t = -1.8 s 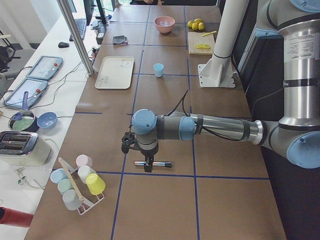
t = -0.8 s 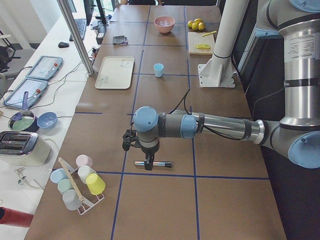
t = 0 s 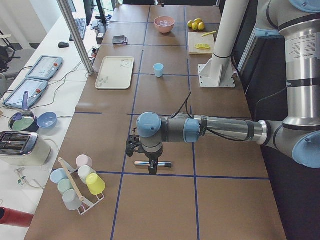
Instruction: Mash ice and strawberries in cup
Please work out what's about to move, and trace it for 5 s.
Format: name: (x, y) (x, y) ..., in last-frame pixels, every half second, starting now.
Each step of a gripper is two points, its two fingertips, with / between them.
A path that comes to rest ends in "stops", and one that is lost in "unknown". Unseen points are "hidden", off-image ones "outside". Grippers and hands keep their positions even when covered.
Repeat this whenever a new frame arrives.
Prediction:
clear ice cube: (164, 23) (164, 23) (164, 23) (164, 23) (164, 23) (164, 23) (162, 23) (159, 21) (156, 20) (158, 34) (159, 51)
robot's right gripper: (164, 9)/(162, 5) (165, 14)/(162, 11) (164, 20)/(162, 16) (164, 22)/(162, 18) (165, 25)/(163, 21) (165, 25)/(163, 22) (165, 26)/(163, 23) (163, 25)/(162, 24) (158, 22)/(157, 21) (156, 32)/(157, 32) (161, 51)/(161, 51)

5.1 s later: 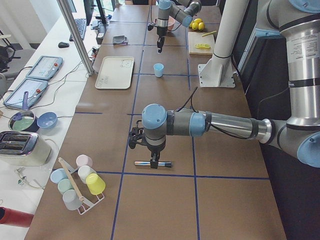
robot's left gripper: (155, 165)/(159, 147) (155, 163)/(159, 145) (158, 161)/(161, 143) (158, 160)/(161, 143) (158, 160)/(162, 142) (160, 160)/(163, 142) (162, 159)/(165, 142) stops
robot's right gripper: (161, 53)/(161, 53) (160, 66)/(161, 65) (159, 65)/(161, 62) (156, 41)/(160, 39) (164, 24)/(166, 21) (168, 21)/(170, 17) (166, 23)/(170, 19) (164, 25)/(169, 22) stops

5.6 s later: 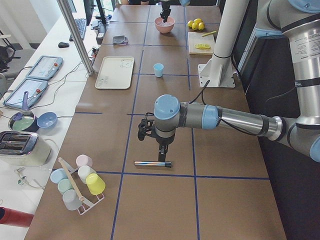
clear ice cube: (165, 22) (162, 29) (161, 37) (160, 47) (160, 56) (159, 64) hidden hidden hidden hidden hidden
robot's right gripper: (165, 24)/(167, 23) (161, 25)/(162, 25) (164, 42)/(165, 41) (163, 55)/(165, 55) (160, 61)/(161, 61) (160, 64)/(162, 64) (160, 62)/(165, 60) (157, 42)/(163, 41) (161, 28)/(164, 24) (166, 21)/(167, 16) (167, 23)/(166, 18)

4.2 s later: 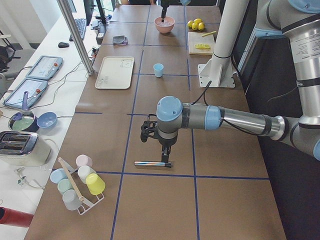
clear ice cube: (167, 23) (167, 23) (167, 23) (167, 23) (167, 23) (167, 23) (166, 25) (164, 30) (162, 34) (160, 42) (159, 51)
robot's right gripper: (164, 23)/(165, 19) (167, 21)/(167, 16) (167, 24)/(165, 19) (168, 25)/(165, 20) (168, 25)/(166, 21) (167, 25)/(166, 22) (167, 24)/(166, 23) (165, 23)/(164, 21) (161, 29)/(162, 28) (162, 48)/(162, 48) (157, 59)/(158, 58)

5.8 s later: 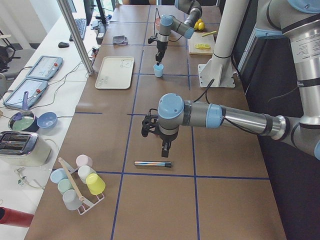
robot's left gripper: (165, 154)/(169, 136) (165, 153)/(169, 136) (165, 142)/(169, 127) (161, 131)/(166, 119) (154, 137)/(158, 126) (155, 138)/(158, 126) (156, 138)/(158, 127) (156, 138)/(158, 128) (156, 138)/(159, 130) (157, 135)/(158, 131) (155, 108)/(155, 104)
robot's right gripper: (159, 66)/(160, 64) (157, 64)/(161, 60) (156, 40)/(161, 37) (159, 28)/(163, 25) stops

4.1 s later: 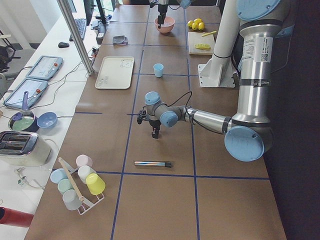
robot's left gripper: (156, 138)/(159, 130) (157, 134)/(158, 130) (155, 101)/(156, 97) (163, 69)/(163, 66) (159, 66)/(159, 62) (159, 67)/(158, 60) (158, 68)/(158, 59) (151, 88)/(153, 79) (138, 129)/(143, 118) (136, 157)/(139, 145) (137, 165)/(138, 153)
robot's right gripper: (160, 29)/(163, 25) (160, 29)/(163, 25) (161, 28)/(164, 24) (162, 28)/(165, 24) (162, 27)/(165, 24) (162, 27)/(165, 23) (162, 27)/(165, 23) (162, 26)/(165, 22) (163, 21)/(165, 17) (164, 18)/(166, 14) (164, 18)/(166, 14)

